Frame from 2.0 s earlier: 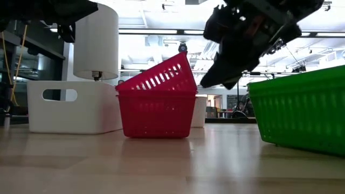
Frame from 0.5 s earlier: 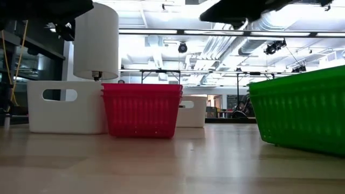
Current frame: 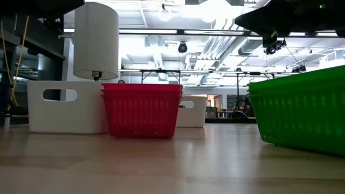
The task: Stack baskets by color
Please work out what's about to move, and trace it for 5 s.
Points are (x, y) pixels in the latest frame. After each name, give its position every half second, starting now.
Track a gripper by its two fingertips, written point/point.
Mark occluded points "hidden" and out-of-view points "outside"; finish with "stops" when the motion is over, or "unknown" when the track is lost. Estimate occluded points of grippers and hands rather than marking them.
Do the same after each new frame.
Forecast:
white plastic basket: (182, 112) (182, 112) (182, 112) (182, 112) (182, 112) (182, 112) (182, 112) (182, 112) (182, 112) (189, 112) (203, 112)
white plastic basket: hidden hidden hidden hidden hidden hidden hidden hidden (182, 81) (189, 86) (205, 94)
robot's right gripper: (235, 21)/(235, 21) (225, 23)/(225, 23) (221, 14)/(221, 14) (234, 63)/(245, 68) (251, 105)/(264, 102) (255, 119)/(264, 115) (253, 98)/(254, 98) (185, 32)/(185, 32) (171, 54)/(171, 54) (163, 74)/(163, 74) (178, 82)/(178, 82)

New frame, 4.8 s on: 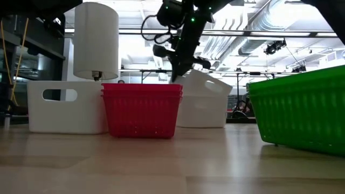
white plastic basket: (199, 112) (209, 112) (212, 112) (213, 112) (213, 112) (213, 112) (213, 112) (213, 112) (213, 112) (216, 112) (218, 112)
white plastic basket: (201, 92) (211, 99) (212, 99) (213, 99) (213, 99) (213, 99) (213, 99) (213, 99) (214, 99) (216, 99) (219, 99)
robot's right gripper: (173, 80)/(173, 80) (185, 88)/(185, 88) (187, 93)/(187, 93) (183, 92)/(191, 92) (203, 66)/(210, 65) (211, 76)/(215, 72) (204, 81)/(209, 79) (207, 95)/(212, 92) (209, 93)/(209, 93) (209, 86)/(209, 86) (222, 72)/(222, 72)

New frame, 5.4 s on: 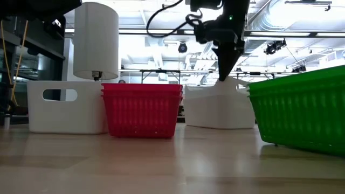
robot's left gripper: outside outside outside outside outside outside outside outside outside (79, 48)/(62, 39) (78, 92)/(61, 92)
robot's right gripper: (221, 79)/(221, 79) (219, 83)/(220, 83) (230, 71)/(232, 70) (219, 21)/(220, 30) (217, 7)/(218, 17) (217, 8)/(218, 18) (230, 34)/(230, 35) (258, 48)/(258, 48) (262, 58)/(262, 58) stops

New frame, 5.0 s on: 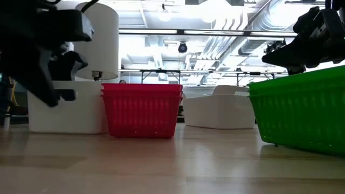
white plastic basket: (74, 107) (70, 99) (92, 35) (175, 19) (212, 45) (212, 70) (217, 73) (216, 84) (216, 94) (217, 98) (217, 98)
robot's left gripper: (78, 92)/(61, 92) (60, 97)/(59, 98) (91, 35)/(91, 35) outside (220, 19)/(220, 19) (227, 55)/(227, 55) (236, 51)/(236, 51) (233, 67)/(233, 67) (229, 68)/(235, 67) (191, 22)/(196, 20) outside

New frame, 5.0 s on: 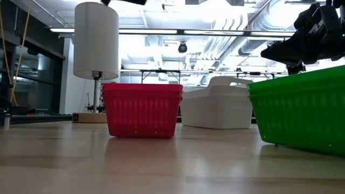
robot's left gripper: outside outside outside outside outside (93, 15)/(93, 15) (86, 31)/(86, 31) (85, 34)/(85, 34) (87, 40)/(87, 40) (87, 40)/(87, 40) (81, 26)/(81, 26)
robot's right gripper: (260, 53)/(260, 53) (261, 45)/(261, 45) (253, 16)/(253, 16) (244, 15)/(244, 15) (244, 30)/(244, 30) (246, 34)/(246, 34) (246, 33)/(246, 33) (254, 34)/(254, 34) (266, 27)/(266, 27) (269, 48)/(269, 48) (267, 52)/(267, 52)

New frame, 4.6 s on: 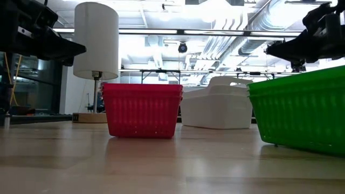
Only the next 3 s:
robot's left gripper: (87, 40)/(87, 40) (81, 26)/(80, 26) (81, 25)/(81, 25) (81, 25)/(81, 25) stops
robot's right gripper: (267, 51)/(267, 51) (267, 52)/(267, 52) (269, 42)/(269, 43) (268, 46)/(268, 46) stops

